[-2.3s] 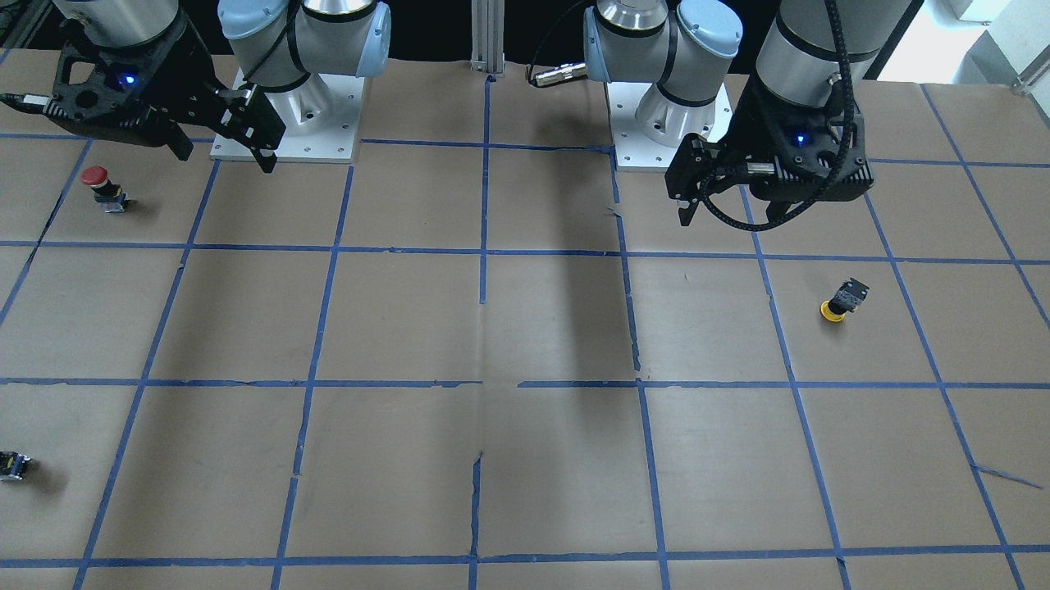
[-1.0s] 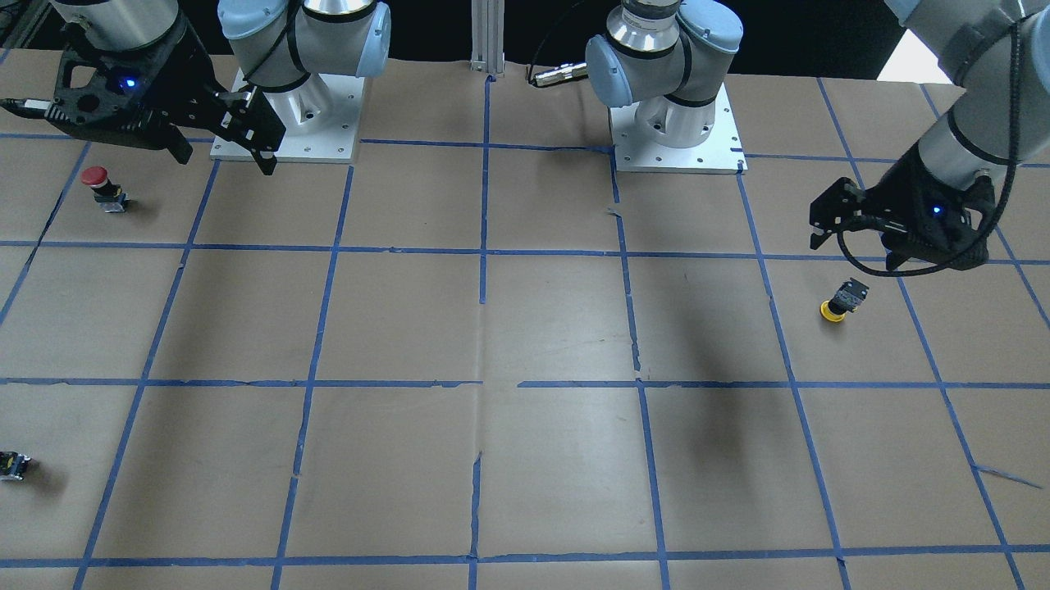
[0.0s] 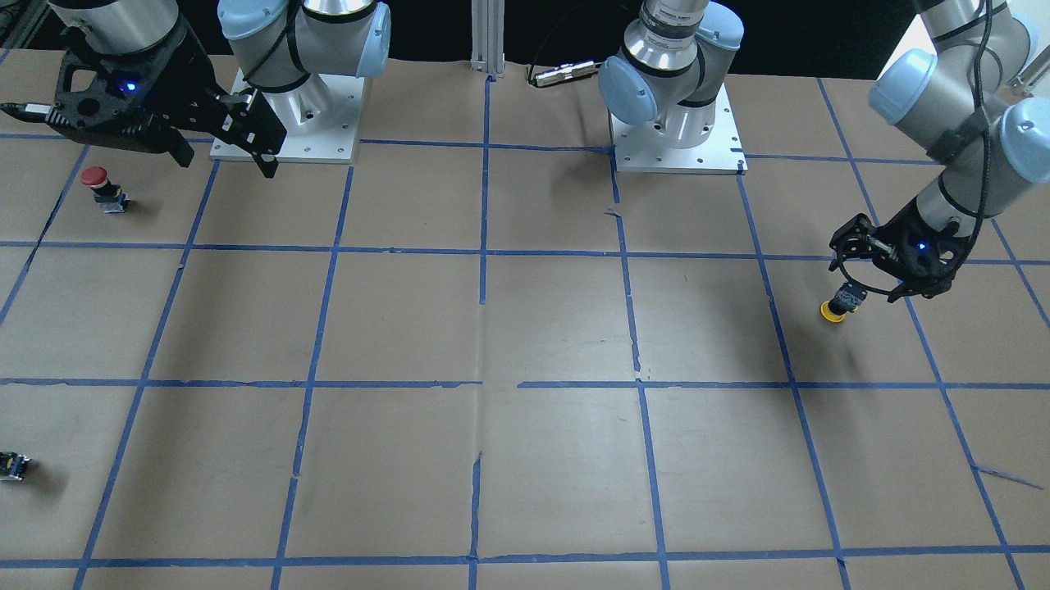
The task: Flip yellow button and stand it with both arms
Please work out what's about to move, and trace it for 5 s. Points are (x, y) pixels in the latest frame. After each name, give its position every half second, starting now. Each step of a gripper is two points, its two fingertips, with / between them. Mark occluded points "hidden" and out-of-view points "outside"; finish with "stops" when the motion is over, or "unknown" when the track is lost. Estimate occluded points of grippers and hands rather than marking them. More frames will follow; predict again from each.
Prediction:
yellow push button: (843, 300) (843, 300) (841, 300) (833, 300) (780, 290) (667, 266) (553, 242) (479, 197) (424, 141) (380, 96) (379, 95)
robot's left gripper: (881, 303)/(831, 272) (880, 311)/(832, 279) (868, 308)/(831, 283) (859, 299)/(837, 286) (810, 291)/(789, 276) (707, 277)/(687, 257) (565, 251)/(546, 226) (477, 195)/(469, 162) (405, 125)/(402, 89) (395, 104)/(392, 67) (394, 102)/(390, 64)
robot's right gripper: (270, 172)/(194, 162) (268, 171)/(192, 161) (268, 170)/(191, 159) (271, 137)/(195, 127) (279, 122)/(204, 112) (278, 124)/(204, 115) (283, 138)/(239, 116) (279, 168)/(279, 124) (274, 167)/(301, 105) (290, 134)/(316, 74) (331, 119)/(349, 60)

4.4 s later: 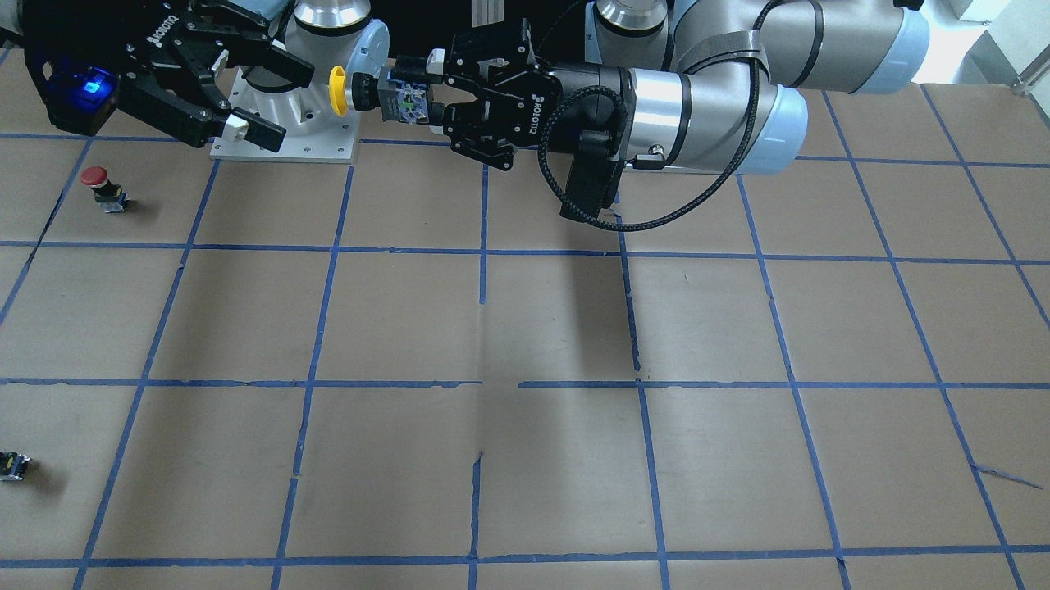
yellow push button: (381, 97) (379, 95) (377, 93) (377, 91) (368, 91) (334, 102) (257, 133) (196, 160) (159, 183) (121, 207) (93, 232)
robot's left gripper: (396, 107)/(393, 70) (395, 102)/(391, 64) (395, 105)/(391, 68) (395, 105)/(391, 68) (396, 106)/(391, 60) (422, 136)/(404, 57) (453, 206)/(411, 143) (534, 280)/(471, 249) (689, 247)/(613, 239) (770, 201)/(687, 196) (759, 208)/(680, 204)
robot's right gripper: (284, 142)/(311, 82) (327, 122)/(346, 62) (348, 113)/(363, 56) (361, 108)/(368, 77) (360, 106)/(367, 79) (308, 123)/(320, 95) (233, 153)/(238, 133) (180, 163)/(159, 152) (151, 199)/(118, 195) (147, 217)/(111, 222) (105, 230)/(70, 241)

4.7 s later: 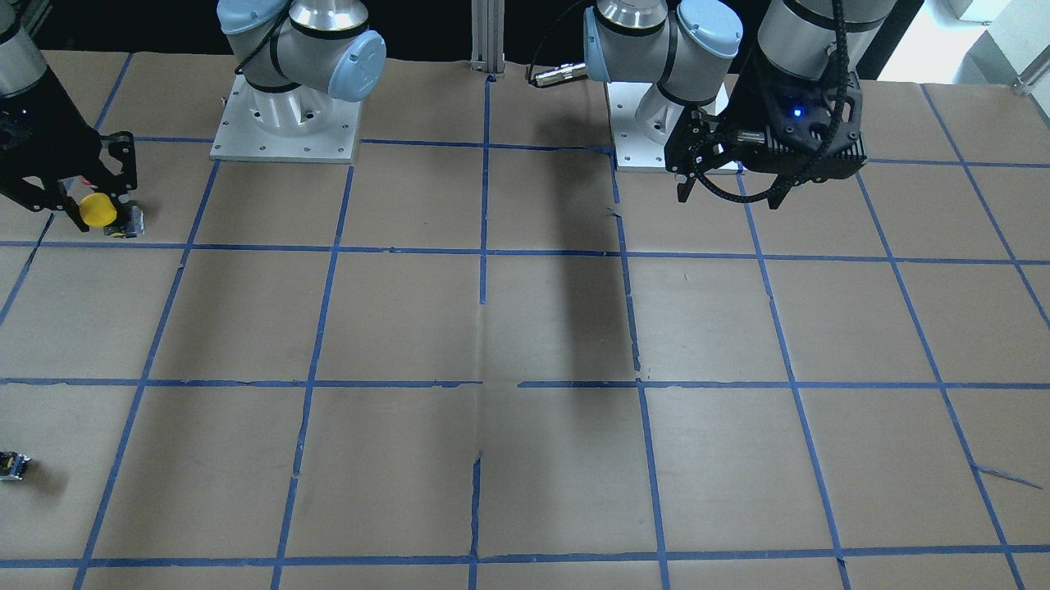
yellow push button: (108, 215) (85, 241) (62, 267) (47, 288) (56, 292) (64, 296) stops
robot's left gripper: (766, 204)/(684, 198) (764, 205)/(684, 203) (772, 195)/(689, 194) (775, 189)/(691, 187) stops
robot's right gripper: (130, 219)/(93, 227) (103, 233)/(70, 247) (79, 249)/(53, 268) (57, 282)/(35, 302) (63, 288)/(44, 308) (74, 284)/(57, 304) (82, 287)/(66, 308) (85, 278)/(55, 313) (49, 256)/outside (57, 213)/outside (154, 192)/(76, 209)

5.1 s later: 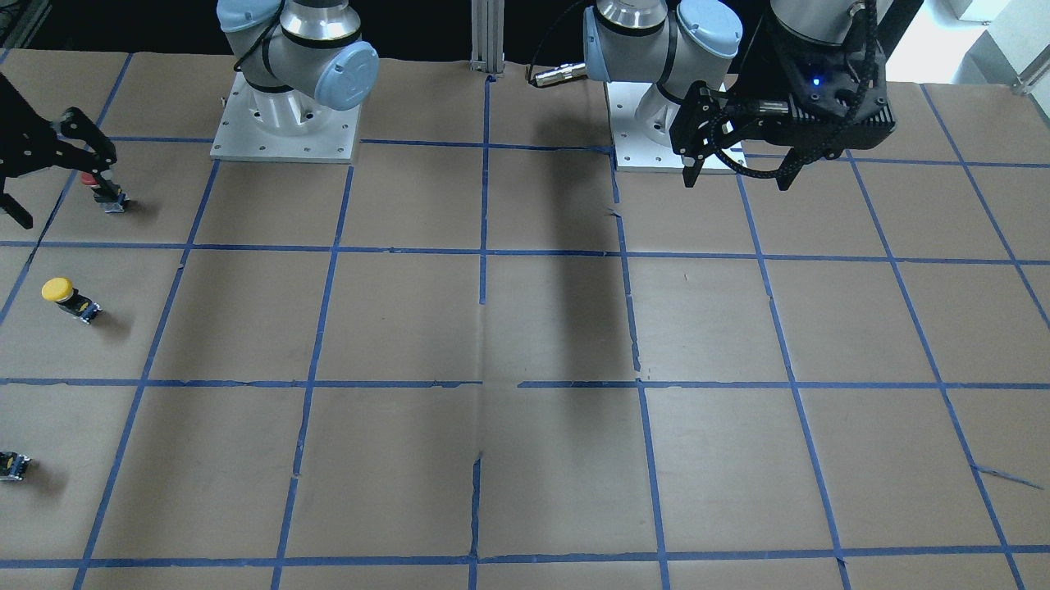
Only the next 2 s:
robot's right gripper: (172, 190)/(96, 203) (225, 167)/(153, 165) (264, 144)/(191, 135) (273, 140)/(196, 129) (294, 149)/(220, 141)

